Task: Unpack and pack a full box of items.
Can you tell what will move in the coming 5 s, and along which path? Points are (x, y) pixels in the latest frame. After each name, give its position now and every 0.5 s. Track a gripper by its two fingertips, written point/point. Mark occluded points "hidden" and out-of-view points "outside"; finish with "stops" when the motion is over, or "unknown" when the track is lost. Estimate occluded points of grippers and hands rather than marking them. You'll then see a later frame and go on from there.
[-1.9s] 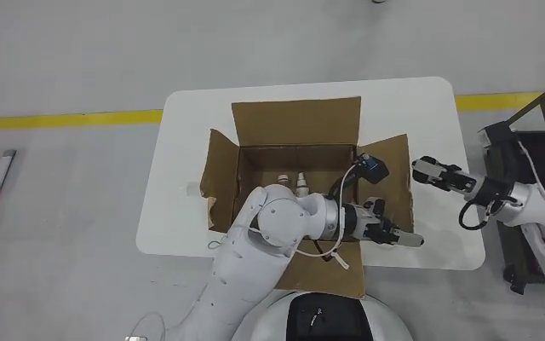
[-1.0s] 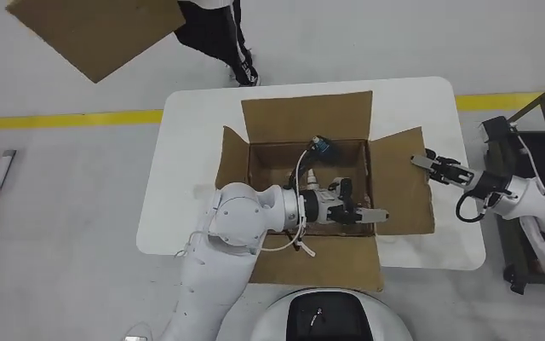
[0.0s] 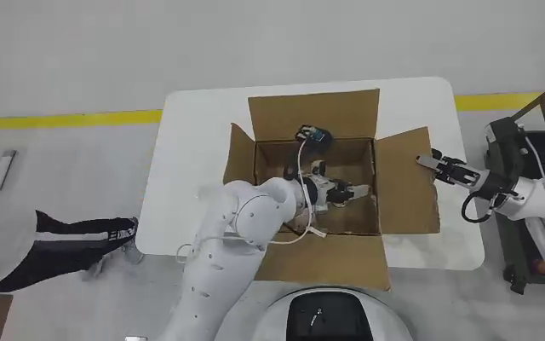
cardboard box: (317, 187) (315, 188) (313, 190) (313, 190) (313, 190) (315, 190) (323, 187) (330, 184) (335, 182) stops
clear plastic bottle: hidden hidden hidden hidden hidden hidden hidden hidden (235, 175) (187, 203) hidden
white spray bottle: hidden hidden (315, 193) (315, 193) (315, 193) (318, 192) (324, 191) (331, 190) stops
round metal flange: (339, 198) (337, 199) (335, 200) (335, 200) (335, 201) (337, 201) (343, 199) (350, 197) stops
robot's left gripper: (321, 170)/(372, 192) (290, 179)/(340, 192) (283, 181)/(333, 195) (270, 193)/(317, 206) (271, 194)/(312, 206) (283, 200)/(308, 208) (289, 189)/(317, 198) (272, 169)/(306, 178) (194, 164)/(233, 164) (170, 194)/(203, 190) (202, 206)/(230, 208)
robot's right gripper: (416, 159)/(416, 159) (415, 161)/(415, 161) (411, 165)/(411, 165) (414, 164)/(414, 164) (414, 165)/(414, 165) (413, 166)/(413, 166) (425, 159)/(425, 159) (441, 139)/(448, 139) (455, 147)/(469, 142) (467, 129)/(487, 118) (387, 166)/(388, 165)

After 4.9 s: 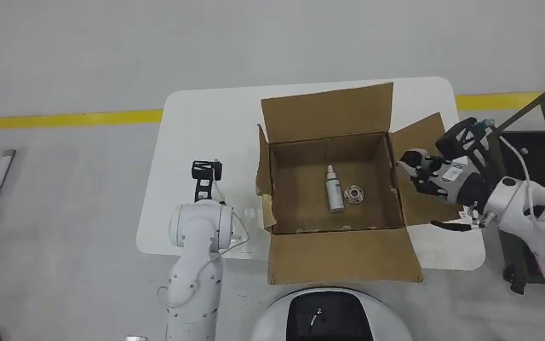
robot's left gripper: (200, 205)/(228, 207) (202, 206)/(230, 208) (208, 202)/(234, 208) (203, 202)/(245, 212) (196, 191)/(245, 200) (186, 178)/(241, 186) stops
robot's right gripper: (394, 166)/(403, 159) (384, 167)/(384, 166) (384, 167)/(384, 166) (384, 167)/(384, 166) (382, 169)/(383, 169) (370, 177)/(370, 177) (367, 178)/(367, 178) (340, 171)/(340, 171) (339, 173)/(339, 173) (324, 186)/(337, 184) (324, 182)/(349, 179)

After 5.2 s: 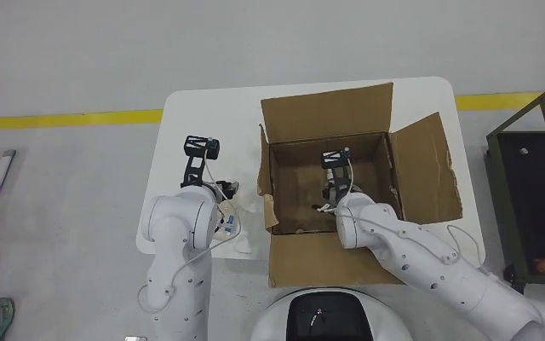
white spray bottle: (334, 191) (332, 192) (329, 192) (323, 180) (320, 162) (329, 159) (419, 117) (479, 186) (470, 224) (435, 232) (430, 231)
robot's right gripper: (324, 184)/(349, 182) (318, 189)/(342, 186) (316, 190)/(341, 188) (319, 184)/(329, 183) (319, 153)/(328, 152) (322, 157)/(329, 156) (412, 114)/(418, 114) outside (461, 224)/(474, 223) (430, 225)/(441, 223) (423, 226)/(441, 224)

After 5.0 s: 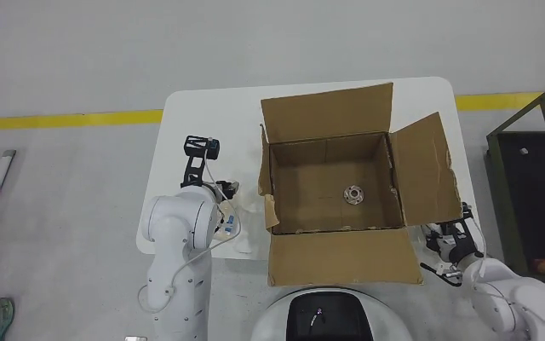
round metal flange: (353, 195) (353, 195) (353, 195) (353, 195) (353, 195) hidden hidden hidden hidden (331, 199) hidden
robot's right gripper: (423, 226)/(441, 224) (427, 220)/(456, 216) (511, 125)/(512, 124) (363, 164)/(363, 164) (354, 181)/(355, 181) (353, 177)/(353, 177) (337, 186)/(353, 176) (347, 196)/(367, 185) (341, 197)/(362, 185) (329, 197)/(351, 183) (315, 208)/(343, 184)

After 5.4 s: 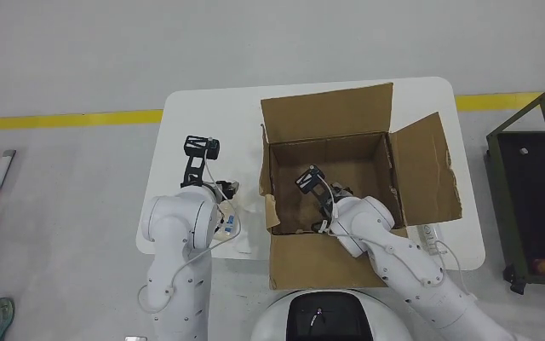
round metal flange: hidden hidden hidden (343, 167) (381, 143) (432, 113) (528, 169) (465, 217) (455, 221) (450, 224) (450, 224)
robot's right gripper: (320, 204)/(340, 188) (321, 204)/(338, 190) (327, 197)/(333, 192) (340, 156)/(349, 152) (379, 141)/(388, 138) (435, 108)/(445, 107) (533, 161)/(543, 163) (463, 212)/(472, 212) (449, 220)/(458, 219) (443, 218)/(463, 214) (505, 145)/(532, 141)

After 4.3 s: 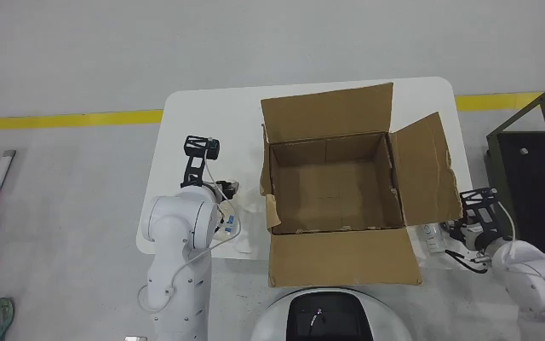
clear plastic bottle: (227, 210) (227, 210) (227, 210) (227, 210) (227, 210) (227, 210) (227, 210) (227, 210) (228, 210) (227, 208) (219, 199)
robot's left gripper: (186, 178)/(241, 186) (186, 178)/(241, 186) (186, 178)/(241, 186) (186, 178)/(241, 186) (172, 185)/(220, 207) (183, 192)/(228, 218) (190, 194)/(232, 221) (197, 203)/(235, 229) (200, 206)/(234, 231) (211, 212)/(231, 227) (202, 205)/(221, 216)
robot's right gripper: (447, 219)/(459, 217) (449, 195)/(487, 190) outside (542, 116)/(543, 116) (525, 118)/(526, 118) (511, 116)/(512, 116) (507, 114)/(508, 114) (509, 113)/(509, 113) (510, 114)/(511, 114) (512, 116)/(513, 116) (511, 114)/(525, 111)

